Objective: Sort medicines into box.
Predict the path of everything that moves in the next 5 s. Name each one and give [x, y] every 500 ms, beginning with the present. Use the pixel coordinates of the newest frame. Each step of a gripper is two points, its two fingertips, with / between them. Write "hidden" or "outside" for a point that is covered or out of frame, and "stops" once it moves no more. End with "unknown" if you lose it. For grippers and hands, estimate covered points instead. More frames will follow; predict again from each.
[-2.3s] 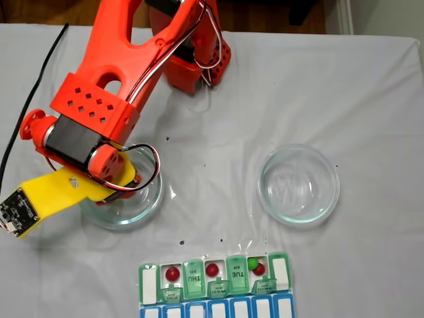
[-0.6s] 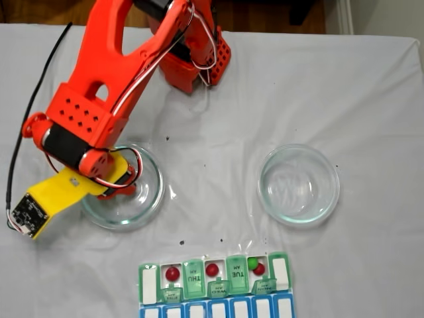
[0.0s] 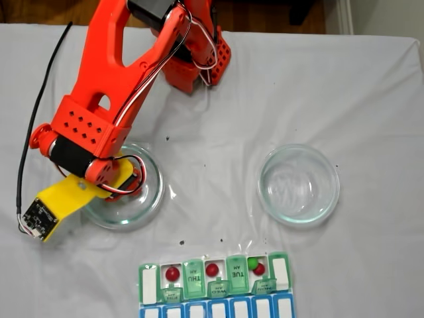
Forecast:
green pill: hidden hidden hidden hidden hidden [213, 268] [218, 273] [220, 277] [211, 257] [208, 255] [208, 266]
gripper: [119, 169]/[132, 182] [118, 171]/[128, 182] [127, 165]/[132, 171] [125, 208]/[129, 216] [197, 247]/[201, 255] [212, 264]/[216, 271] [219, 270]/[223, 277] [219, 279]/[224, 285] [208, 257]/[212, 264] [208, 253]/[211, 260] [202, 268]/[205, 275]

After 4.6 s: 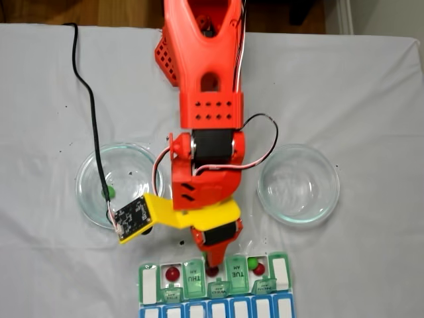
green pill: [208, 256] [208, 268] [210, 275] [213, 279] [217, 283] [218, 280] [218, 276] stops
gripper: [206, 254]/[209, 261] [201, 271]/[204, 278] [207, 263]/[210, 270] [210, 266]/[214, 273] [217, 274]/[222, 284] [211, 259]/[212, 262] [132, 215]/[132, 215] [115, 181]/[115, 181] [119, 184]/[121, 201] [111, 190]/[114, 209] [104, 190]/[108, 207]

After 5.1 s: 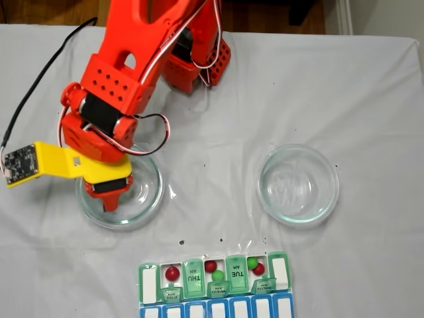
green pill: hidden hidden hidden [156, 234] [162, 254] [165, 268] [172, 277] [172, 281] [170, 283] stops
gripper: [104, 190]/[108, 207] [106, 194]/[109, 209] [115, 195]/[116, 202] [143, 220]/[145, 227] [164, 255]/[166, 263] [163, 267]/[165, 275] [174, 268]/[176, 276] [172, 285]/[174, 292] [172, 279]/[177, 296] [175, 268]/[175, 268] [241, 293]/[241, 293]

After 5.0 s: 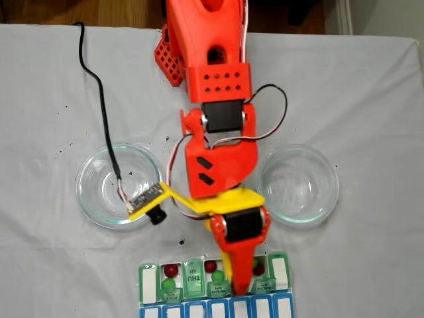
green MON lid: [264, 286] [264, 286] [264, 286] hidden hidden hidden [260, 274] stops
gripper: [241, 293]/[241, 293] [271, 291]/[271, 291] [272, 297]/[272, 297] [267, 308]/[267, 308] [272, 311]/[272, 311] [266, 298]/[266, 298] [267, 261]/[267, 261] [255, 259]/[255, 259] [242, 277]/[242, 277] [229, 312]/[229, 312] [222, 284]/[222, 284]

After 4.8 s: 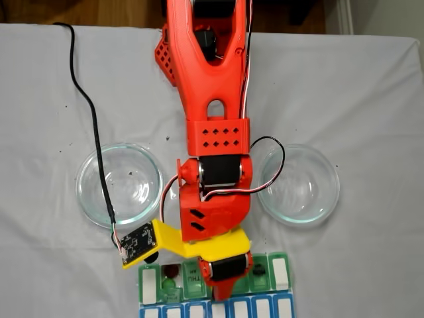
green WED lid: [218, 288] [216, 277] stops
green FRI lid: [172, 295] [172, 295] [172, 295] [172, 295] [172, 295] [172, 295] [172, 295] [172, 292] [172, 287] [172, 283] [172, 280]
gripper: [219, 300]/[219, 300] [221, 276]/[221, 276] [207, 272]/[207, 272] [215, 255]/[215, 255] [233, 233]/[233, 233] [218, 249]/[218, 249] [149, 309]/[149, 309] outside [172, 297]/[172, 297] [175, 273]/[175, 273] [178, 255]/[178, 255]

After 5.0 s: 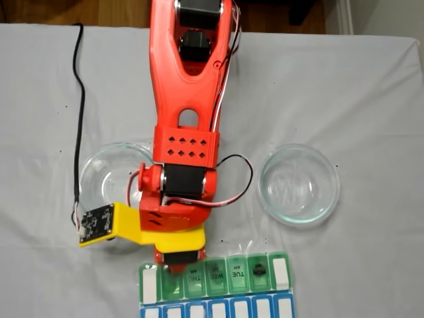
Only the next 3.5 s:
gripper: [178, 255]/[178, 255] [177, 251]/[177, 251] [191, 223]/[191, 223] [206, 159]/[206, 159] [203, 136]/[203, 137] stops

